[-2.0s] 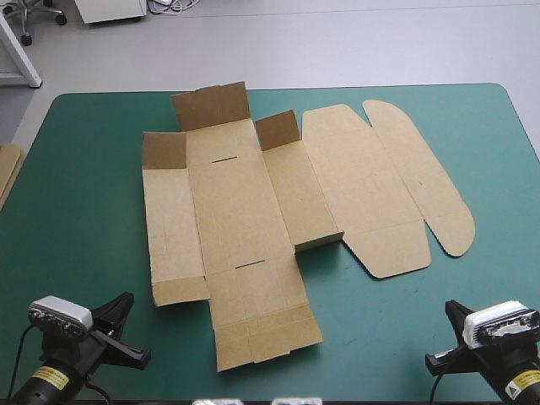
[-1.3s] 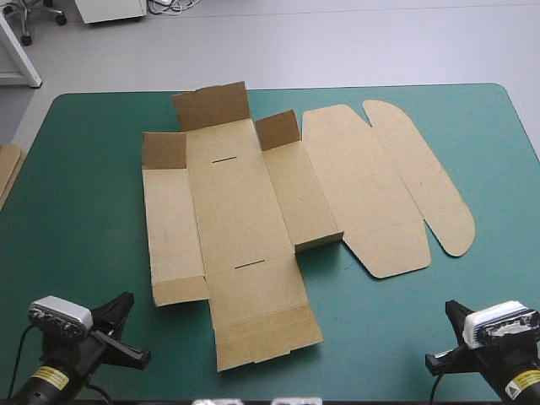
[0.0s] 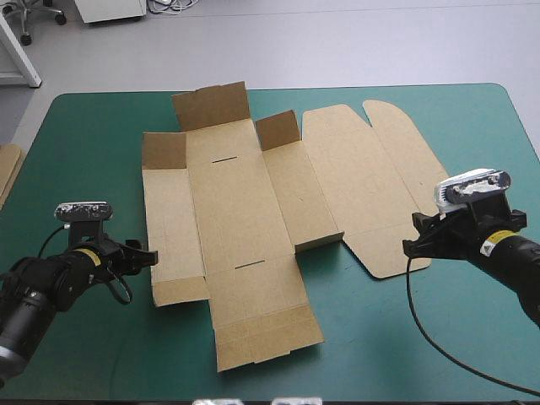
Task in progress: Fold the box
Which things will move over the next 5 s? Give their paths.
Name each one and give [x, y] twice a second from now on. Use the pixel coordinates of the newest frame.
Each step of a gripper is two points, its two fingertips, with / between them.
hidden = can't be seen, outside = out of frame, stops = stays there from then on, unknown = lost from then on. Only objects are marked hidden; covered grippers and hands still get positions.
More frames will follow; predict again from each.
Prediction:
brown cardboard box: [291, 211] [291, 211] [291, 211] [294, 211] [302, 218] [311, 224] [313, 229] [290, 227] [275, 233] [301, 245] [315, 246]
left gripper: [127, 241]/[138, 245] [151, 237]/[152, 250] [179, 249]/[171, 257] [182, 245]/[180, 249] [186, 229]/[183, 233] [190, 213]/[187, 217] [190, 197]/[188, 201] [181, 178]/[178, 182] [190, 177]/[185, 180] [232, 184]/[226, 185] [254, 183]/[249, 181]
right gripper: [413, 216]/[418, 213] [391, 220]/[396, 218] [390, 219]/[395, 217] [390, 218]/[395, 216] [392, 214]/[397, 211] [393, 209]/[398, 207] [394, 205]/[399, 202] [393, 200]/[398, 198] [392, 197]/[397, 194] [402, 194]/[407, 192] [462, 179]/[467, 175]

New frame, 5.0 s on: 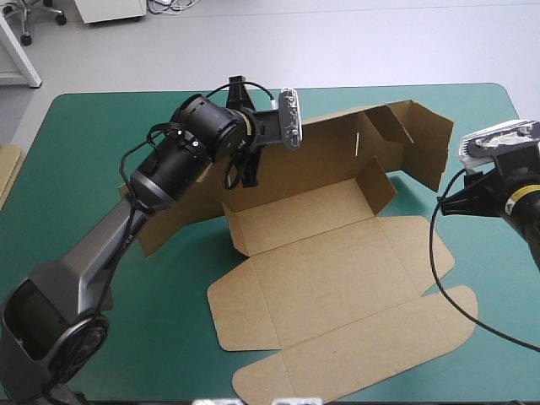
brown cardboard box: [316, 246] [324, 249] [332, 251] [334, 252] [334, 252] [336, 253] [337, 254] [337, 256] stops
left gripper: [255, 183]/[250, 181] [262, 192]/[259, 188] [269, 202]/[268, 195] [273, 204]/[272, 197] [275, 204]/[275, 197] [278, 204]/[277, 198] [281, 206]/[280, 199] [283, 206]/[282, 200] stops
right gripper: [465, 178]/[470, 175] [477, 170]/[482, 167] [489, 162]/[495, 159] [500, 131]/[505, 127] [504, 96]/[509, 93] [471, 88]/[475, 84] [444, 120]/[445, 115] [442, 139]/[443, 134] [439, 159]/[439, 154] [426, 181]/[427, 176] [411, 194]/[411, 189]

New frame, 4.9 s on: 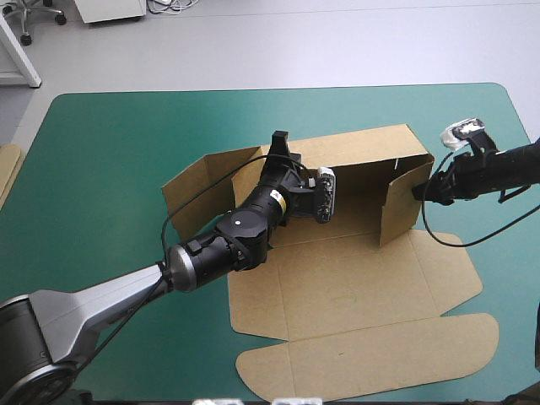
brown cardboard box: [334, 259] [334, 259] [336, 256] [336, 254] [338, 255] [340, 256] [343, 261] [356, 272] [356, 272] [355, 271] [352, 269]
left gripper: [285, 207]/[284, 200] [285, 207]/[284, 200] [285, 207]/[284, 200] [286, 207]/[285, 200] [287, 207]/[286, 201] [288, 210]/[290, 194] [294, 228]/[307, 155] [320, 255]/[341, 170] [309, 247]/[311, 147] [205, 119]/[169, 80] [87, 81]/[65, 81]
right gripper: [413, 194]/[413, 189] [400, 196]/[400, 191] [396, 190]/[395, 185] [393, 186]/[395, 181] [400, 174]/[408, 169] [404, 166]/[416, 161] stops

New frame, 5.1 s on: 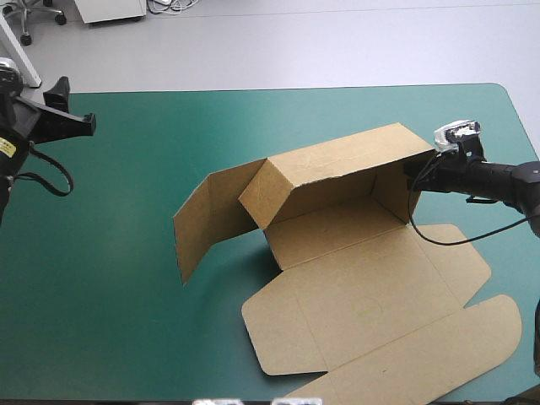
brown cardboard box: [351, 269] [347, 265] [337, 264] [327, 267] [325, 259] [325, 256] [325, 256] [323, 255] [320, 253] [322, 251] [327, 249]
left gripper: [66, 78]/[48, 84] [74, 136]/[67, 137] [95, 176]/[88, 175] [98, 178]/[91, 177] [101, 180]/[94, 179] [101, 181]/[94, 180] [102, 181]/[95, 180] [102, 180]/[96, 179] [103, 180]/[96, 179] [106, 181]/[99, 180] [111, 183]/[105, 181]
right gripper: [404, 168]/[415, 163] [406, 168]/[417, 163] [397, 167]/[407, 163] [376, 161]/[387, 158] [367, 148]/[376, 146] [372, 140]/[379, 137] [379, 168]/[385, 164] [379, 185]/[387, 181] [375, 183]/[385, 181] [375, 179]/[387, 177] [378, 172]/[390, 171]

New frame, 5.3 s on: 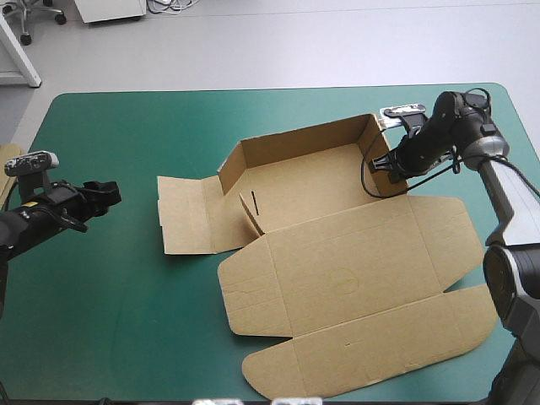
brown cardboard box: [330, 248] [331, 249] [332, 253] [335, 249] [333, 222] [342, 179] [331, 172] [329, 172] [348, 171] [358, 171] [346, 182]
left gripper: [115, 184]/[109, 182] [116, 185]/[110, 183] [120, 185]/[114, 184] [123, 186]/[118, 184] [124, 186]/[118, 184] [126, 183]/[120, 181] [152, 177]/[150, 173] [180, 159]/[178, 154] [212, 136]/[211, 131] [232, 123]/[229, 116] [235, 123]/[233, 116]
right gripper: [380, 168]/[391, 167] [365, 173]/[375, 171] [367, 170]/[377, 167] [377, 154]/[387, 152] [383, 126]/[393, 124] [409, 91]/[418, 88] [410, 83]/[419, 81] [409, 83]/[418, 81] [411, 85]/[420, 82] [412, 86]/[422, 84] [396, 94]/[405, 92]

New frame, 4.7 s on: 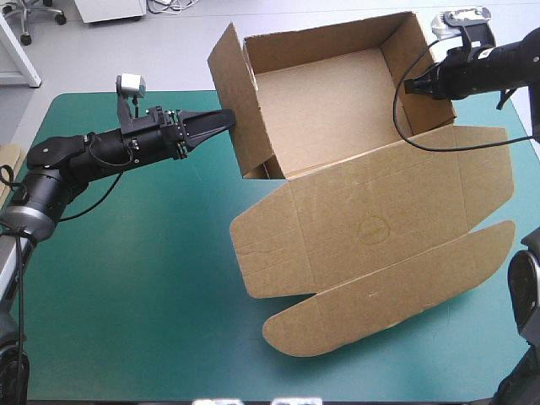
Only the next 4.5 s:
brown cardboard box: [359, 171] [340, 187] [327, 194] [325, 195] [319, 197] [310, 199] [281, 202] [285, 211] [287, 223] [286, 235]
left gripper: [235, 120]/[232, 113] [235, 125]/[233, 118] [226, 121]/[224, 114] [240, 129]/[239, 122] [239, 134]/[233, 129] [232, 138]/[220, 135] [210, 138]/[198, 135] [215, 143]/[205, 141] [220, 152]/[211, 151] [223, 162]/[215, 161]
right gripper: [413, 87]/[422, 84] [388, 98]/[397, 95] [375, 103]/[385, 100] [373, 104]/[383, 102] [369, 105]/[379, 103] [364, 105]/[374, 104] [344, 116]/[355, 115] [344, 124]/[354, 124] [343, 137]/[353, 136] [341, 150]/[351, 149]

